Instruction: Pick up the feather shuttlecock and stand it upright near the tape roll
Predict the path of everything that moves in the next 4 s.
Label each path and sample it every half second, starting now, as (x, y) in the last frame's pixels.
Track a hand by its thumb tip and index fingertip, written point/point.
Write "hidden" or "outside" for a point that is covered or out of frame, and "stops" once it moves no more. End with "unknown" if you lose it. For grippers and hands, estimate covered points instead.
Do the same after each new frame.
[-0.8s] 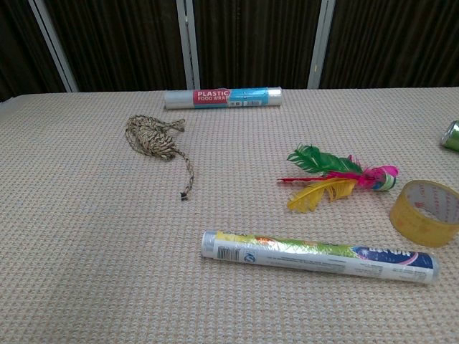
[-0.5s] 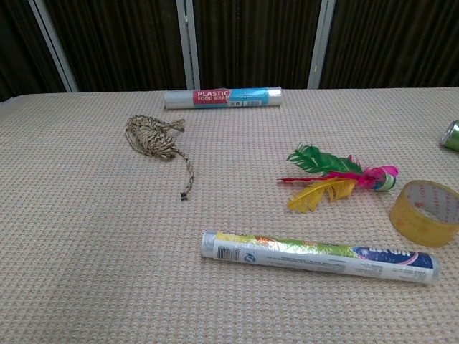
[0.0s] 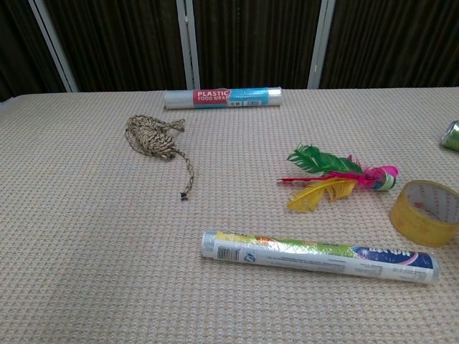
colorful feather shuttlecock: (339, 178) (339, 178) (339, 178) (339, 178) (341, 171) (384, 149) (406, 138) stops
right robot hand: outside (369, 199)/(335, 153) (335, 204)/(306, 168) (316, 211)/(305, 189) (334, 191)/(325, 171) (384, 153)/(376, 133) (414, 130)/(407, 111) outside outside

